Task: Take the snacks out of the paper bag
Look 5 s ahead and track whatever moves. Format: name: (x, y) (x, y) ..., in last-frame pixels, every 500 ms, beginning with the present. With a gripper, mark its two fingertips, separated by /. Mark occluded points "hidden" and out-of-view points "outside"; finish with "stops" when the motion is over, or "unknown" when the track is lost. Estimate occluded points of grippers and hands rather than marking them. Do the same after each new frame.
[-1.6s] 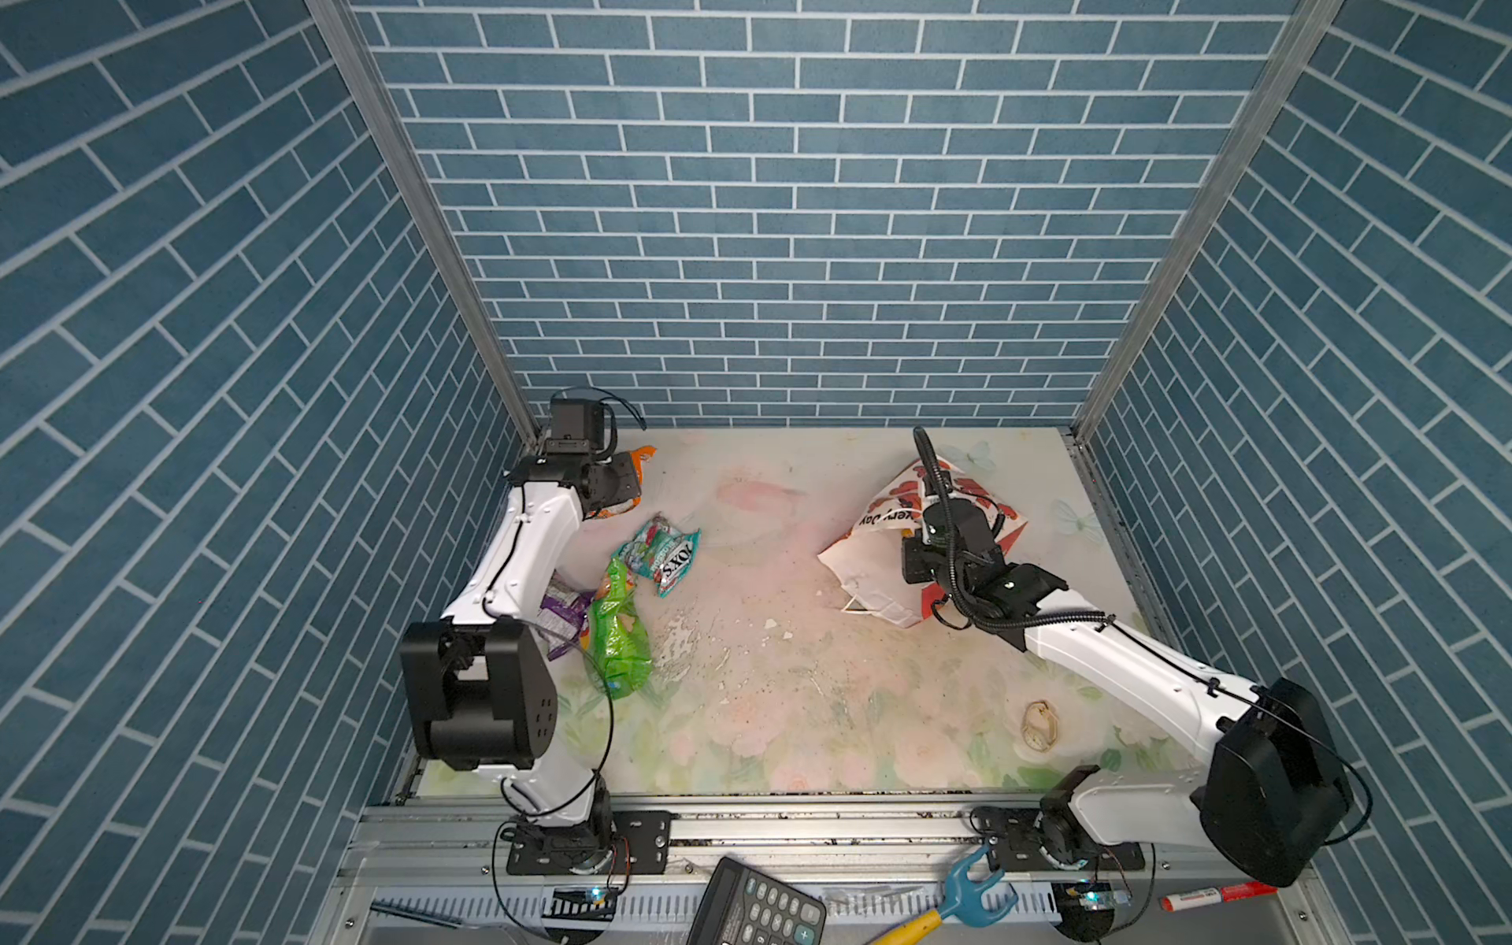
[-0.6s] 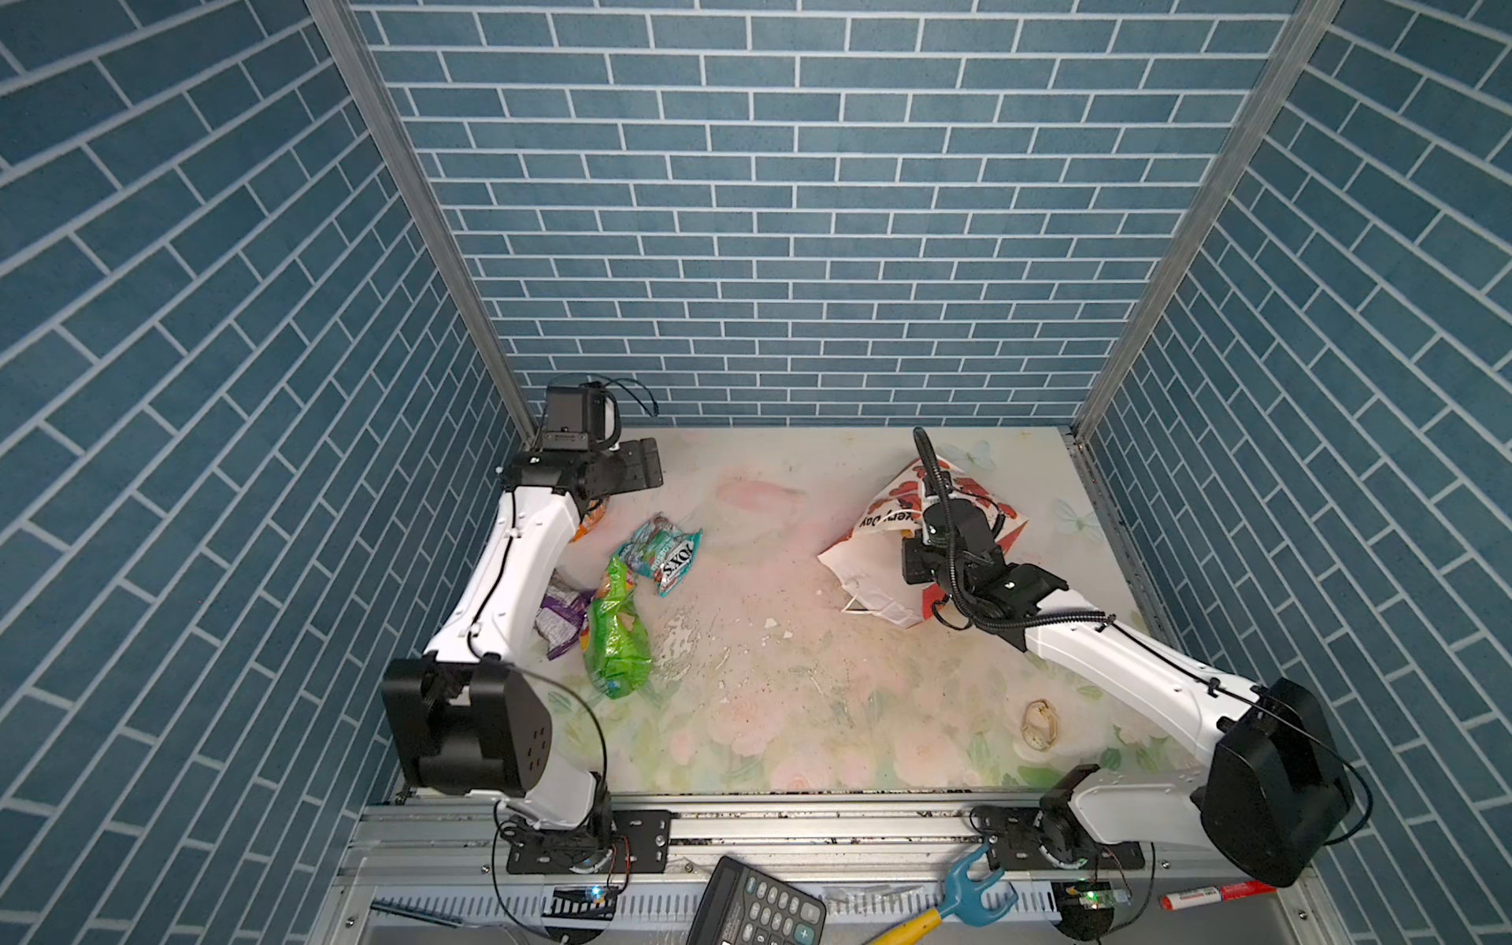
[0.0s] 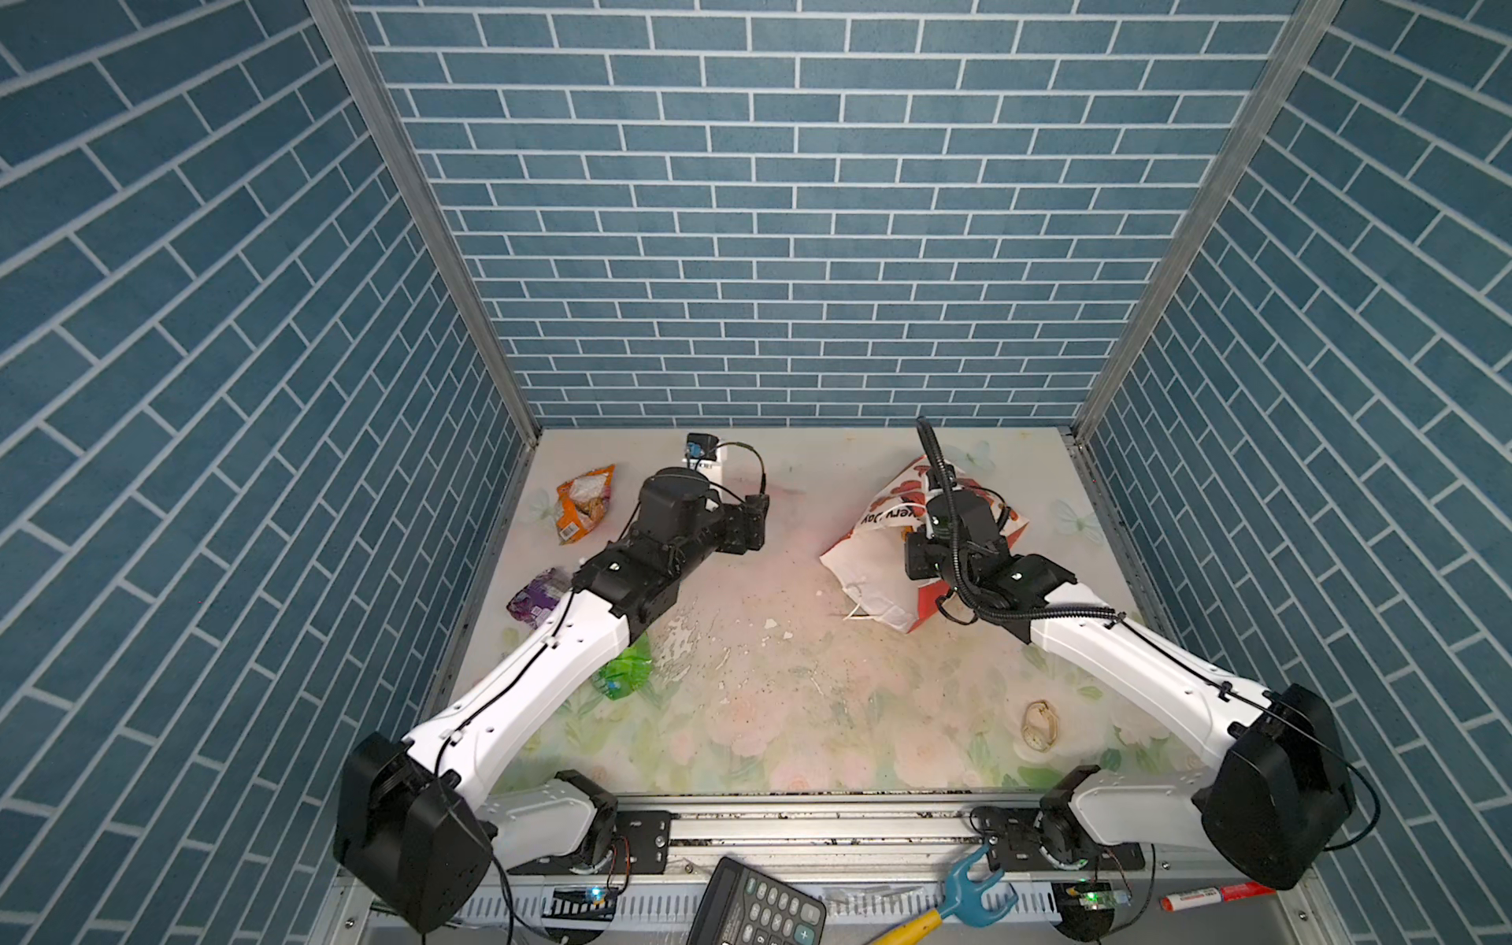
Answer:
robot's left gripper: (716, 495)/(767, 500) (761, 530)/(801, 546) (818, 569)/(845, 588) (869, 568)/(891, 584) (892, 571)/(912, 587) (897, 561)/(922, 580) (892, 545)/(930, 561) (899, 545)/(938, 550) (909, 540)/(940, 539) (918, 541)/(926, 541) (910, 549)/(911, 549)

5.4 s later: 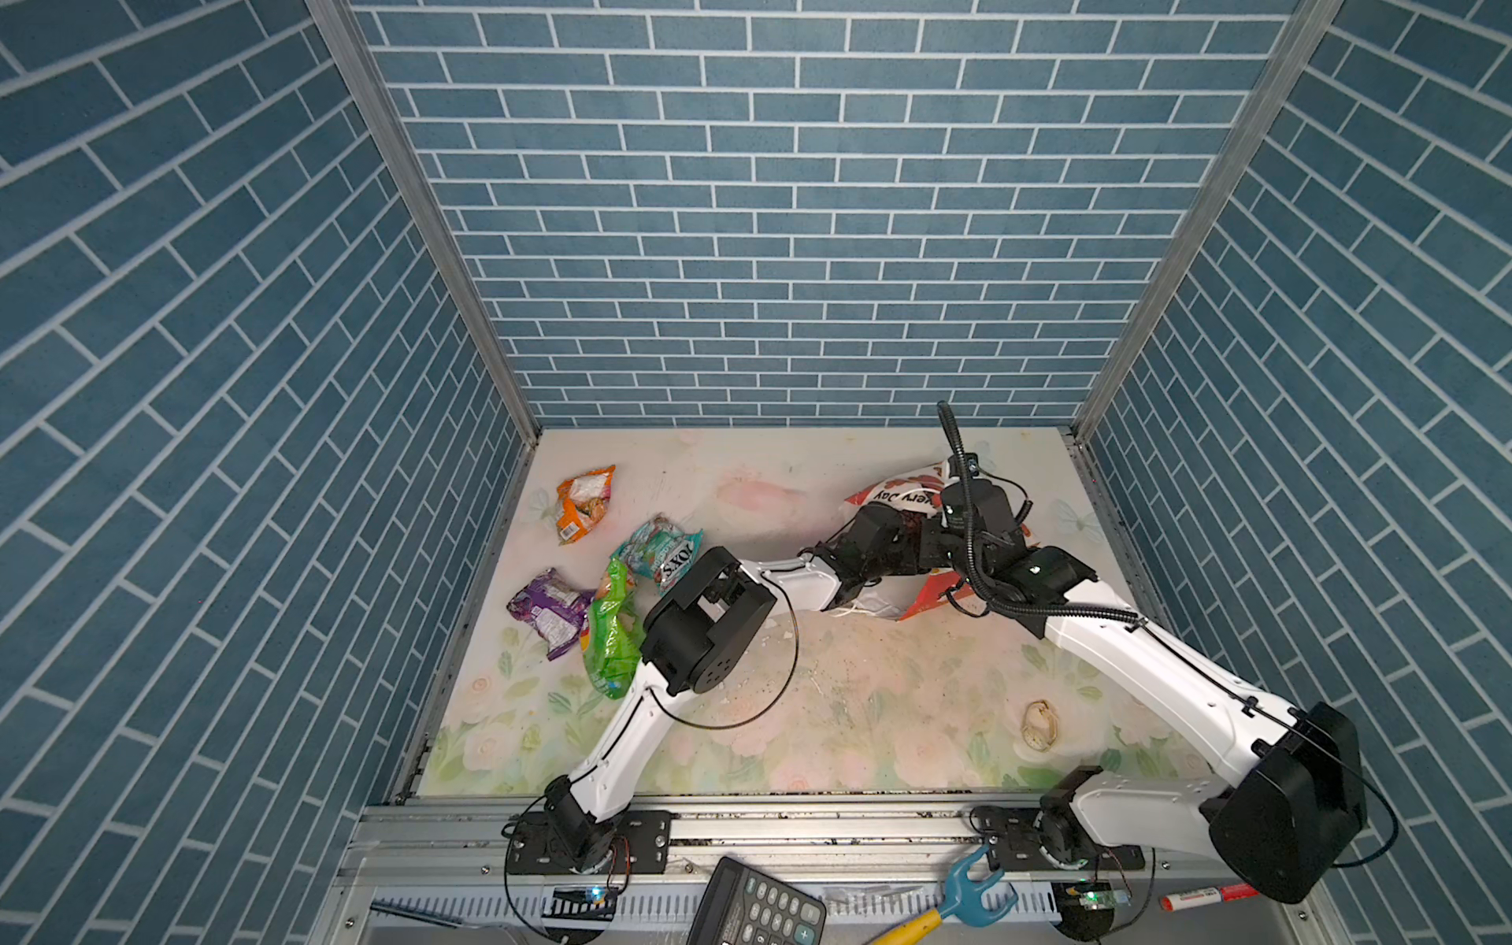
red and white paper bag: (936, 541) (944, 538) (947, 541) (947, 540) (955, 537) (971, 538) (978, 541) (969, 545) (962, 544) (947, 545) (941, 546)
robot's left gripper: (901, 544)/(934, 542) (923, 533)/(950, 530) (919, 544)/(919, 544) (918, 533)/(920, 533) (929, 534)/(968, 530) (947, 538)/(975, 537) (967, 548)/(968, 548) (948, 554)/(963, 552) (959, 544)/(986, 543) (961, 560)/(1000, 567) (972, 552)/(1011, 559)

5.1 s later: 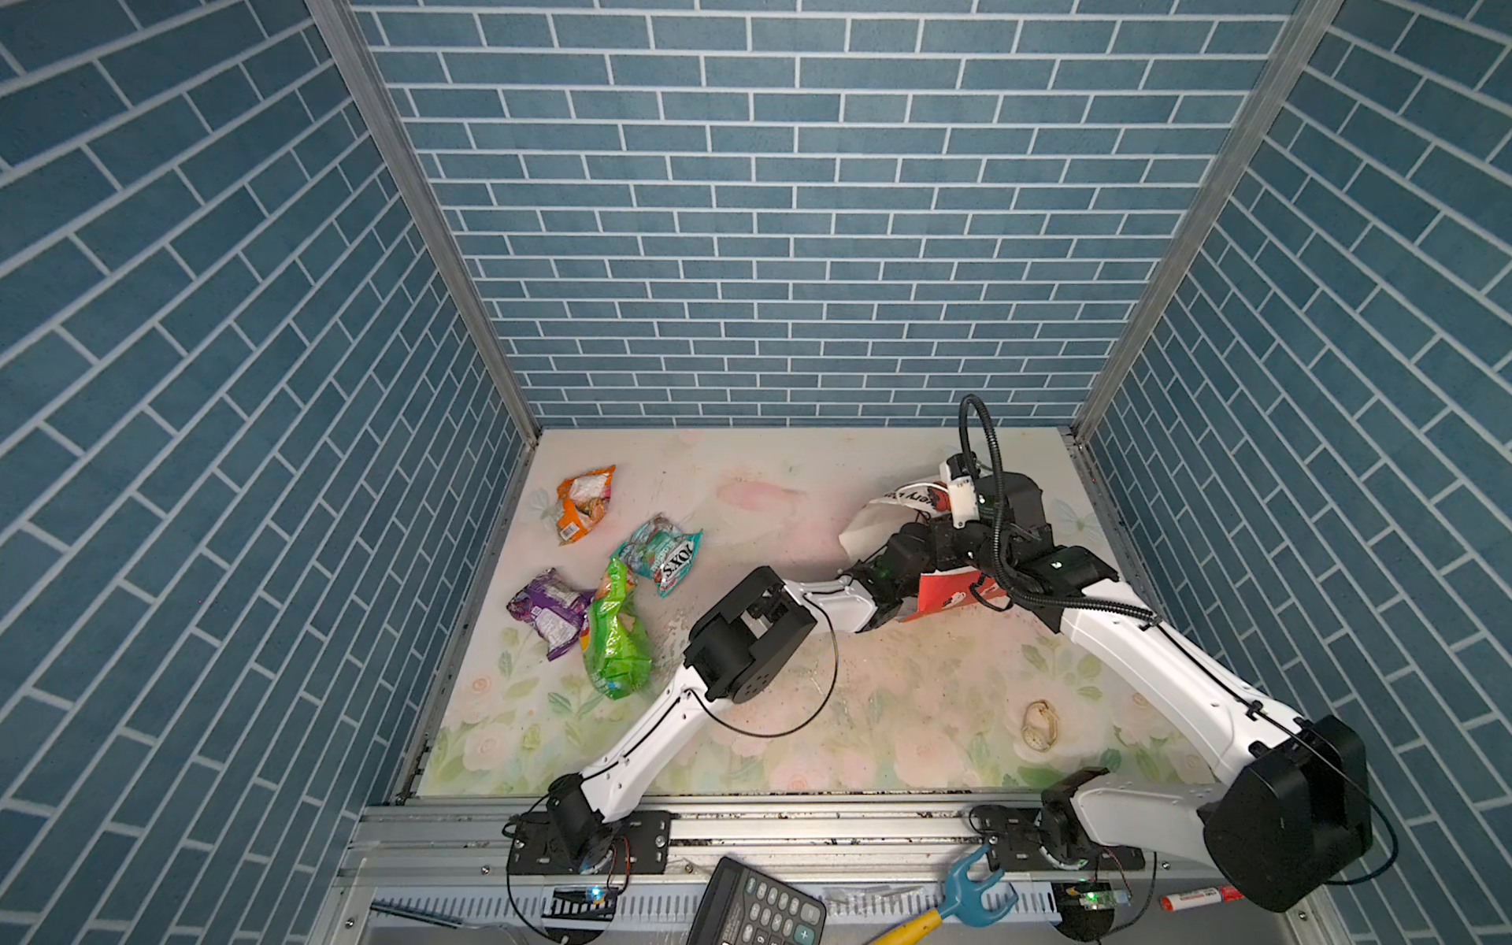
orange and pink Fox's candy bag: hidden hidden hidden (918, 536) (904, 536) (892, 533) (883, 528) (869, 522) (840, 511) (795, 513) (732, 523)
robot's left gripper: (974, 552)/(1005, 557) (968, 558)/(974, 559) (948, 567)/(951, 567) (915, 554)/(916, 554) (907, 549)/(908, 549) (879, 543)/(880, 543) (877, 532)/(878, 532) (862, 533)/(863, 533) (836, 514)/(837, 514) (792, 525)/(793, 525) (743, 537)/(744, 537)

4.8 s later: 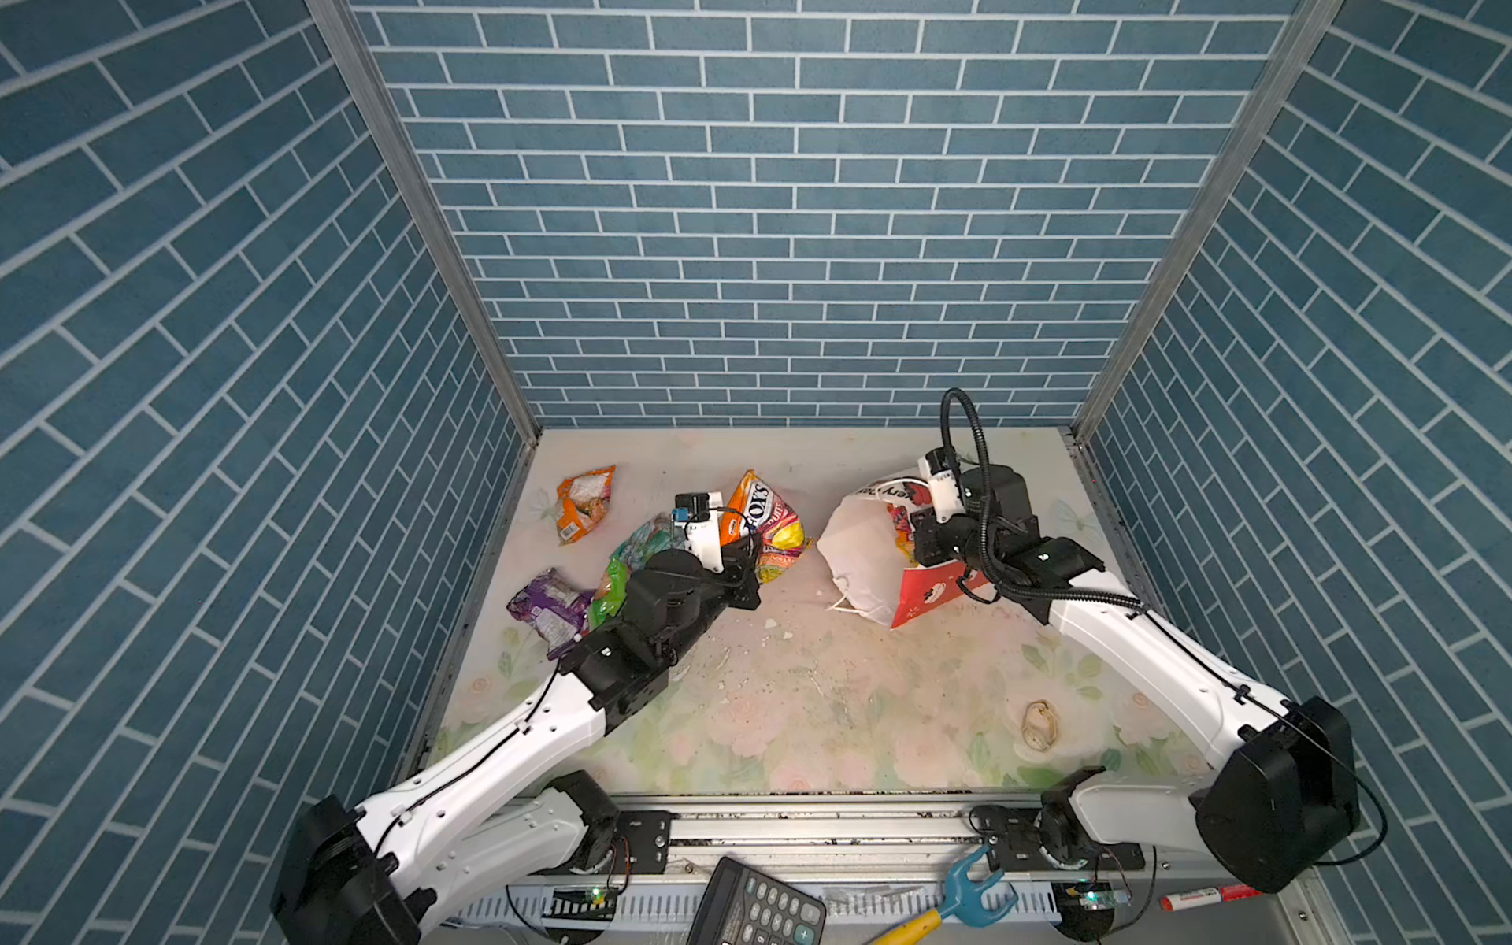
orange and pink Fox's candy bag: (761, 524) (690, 520) (673, 509) (660, 502) (664, 506) (675, 509) stops
robot's left gripper: (759, 537)/(761, 537) (690, 533)/(692, 533) (660, 519)/(661, 519) (657, 496)/(658, 495) (663, 492)/(664, 492) (656, 491)/(680, 481) (657, 477)/(702, 463) (675, 476)/(730, 468) (680, 499)/(737, 493) (721, 504)/(779, 508) (771, 534)/(826, 552)

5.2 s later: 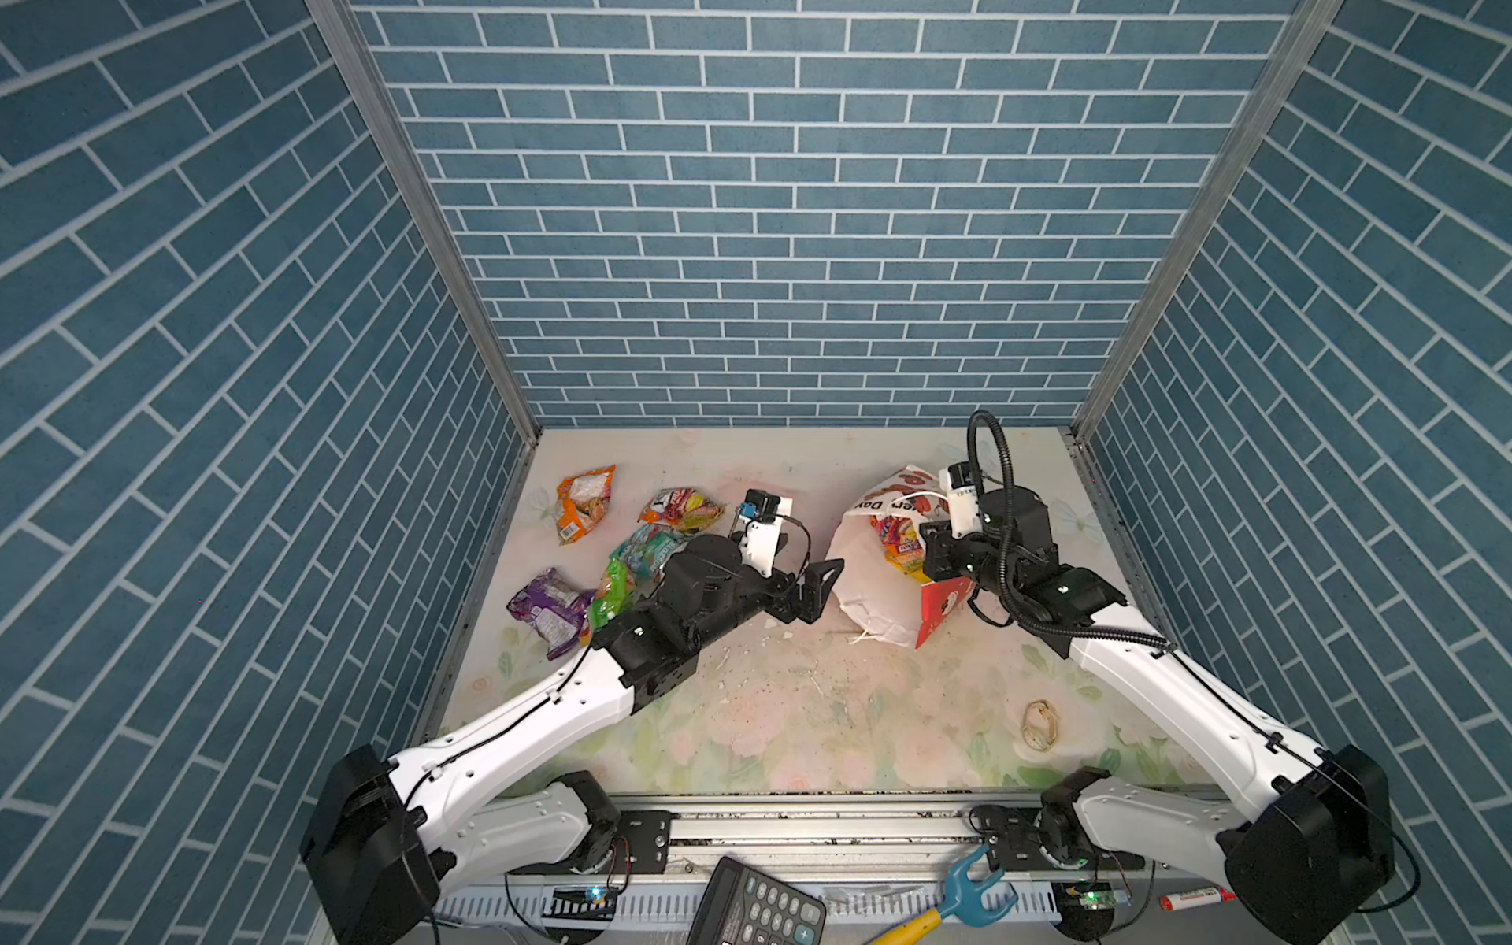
robot's left gripper: (791, 540)/(843, 565) (826, 563)/(870, 592) (852, 582)/(883, 601) (875, 582)/(898, 596) (886, 592)/(907, 606) (896, 590)/(929, 616) (902, 590)/(940, 621) (909, 577)/(953, 608) (906, 564)/(952, 588) (897, 547)/(947, 566) (897, 549)/(946, 563)

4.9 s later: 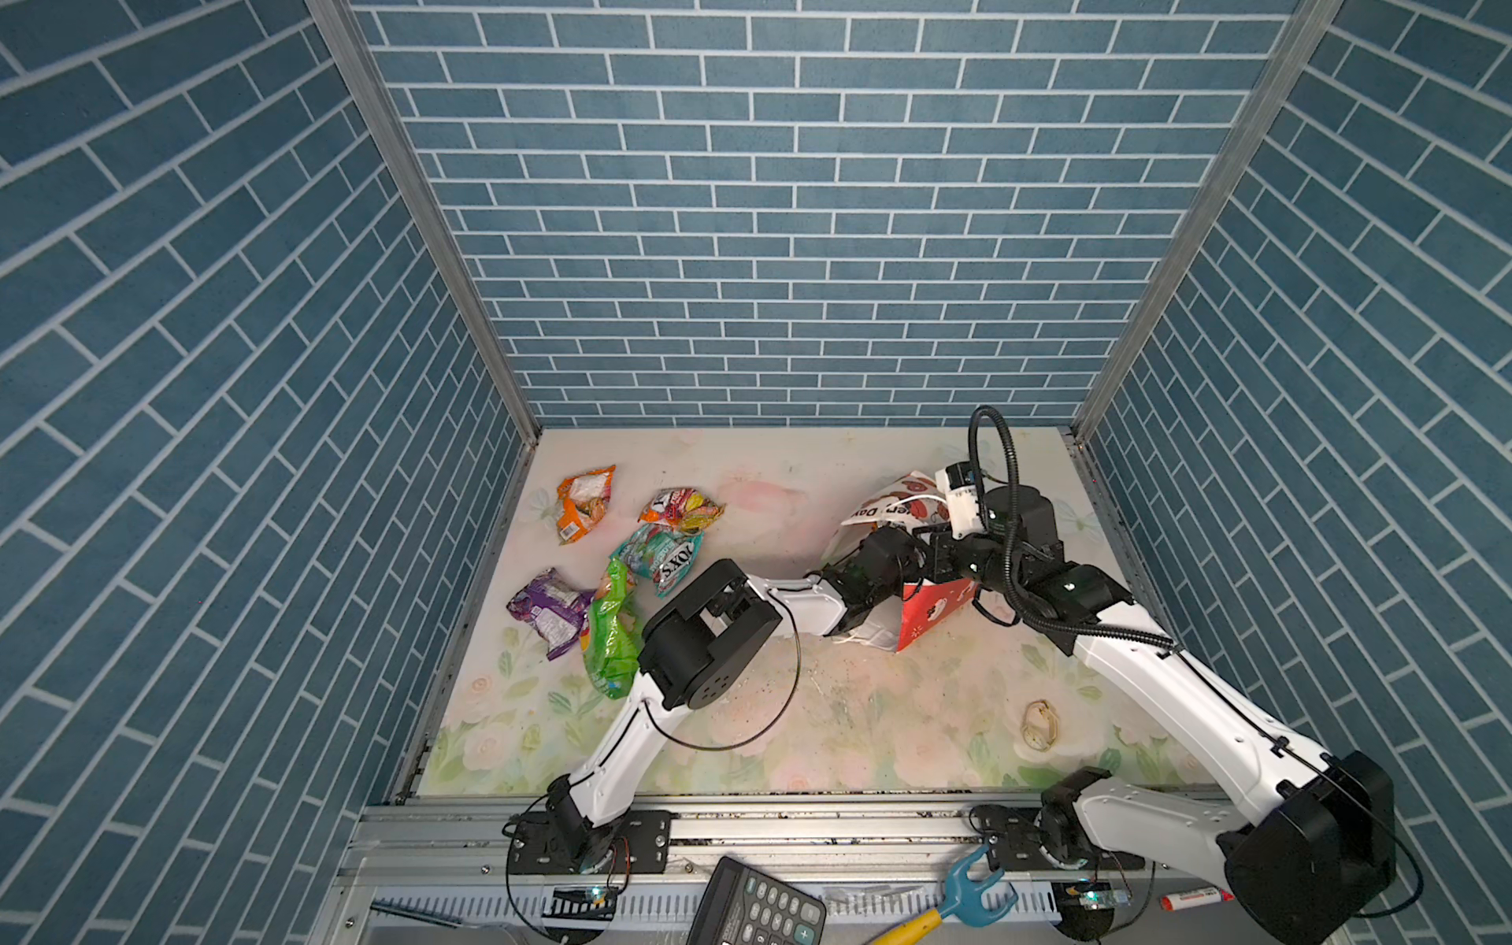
robot's left gripper: (895, 550)/(944, 566) (903, 548)/(943, 559) (907, 549)/(925, 553) (909, 553)/(912, 554) (897, 559)/(898, 559) (893, 560)/(894, 560) (882, 570)/(882, 570) (859, 565)/(895, 576) (862, 570)/(907, 584) (885, 576)/(896, 579) (883, 580)/(884, 580)

